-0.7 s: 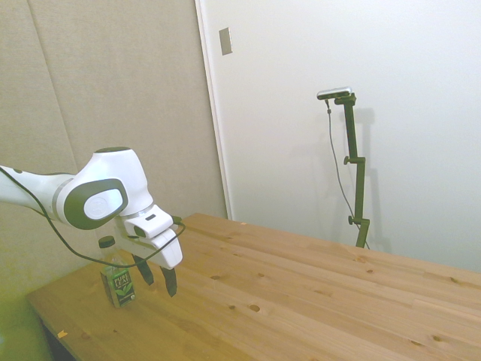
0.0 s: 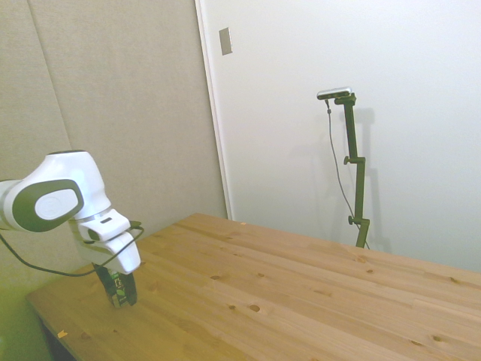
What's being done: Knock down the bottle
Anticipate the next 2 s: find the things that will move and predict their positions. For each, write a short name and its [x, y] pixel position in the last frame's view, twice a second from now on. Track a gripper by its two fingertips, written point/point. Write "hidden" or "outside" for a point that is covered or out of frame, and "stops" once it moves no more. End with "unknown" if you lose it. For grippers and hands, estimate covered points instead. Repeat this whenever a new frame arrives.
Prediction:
green tea bottle: [117, 277] [117, 277] [117, 277] [121, 274] [152, 274]
gripper: [133, 300]/[114, 291] [98, 277]/[89, 272] [91, 262]/[88, 260] [105, 249]/[105, 249] [146, 235]/[146, 235]

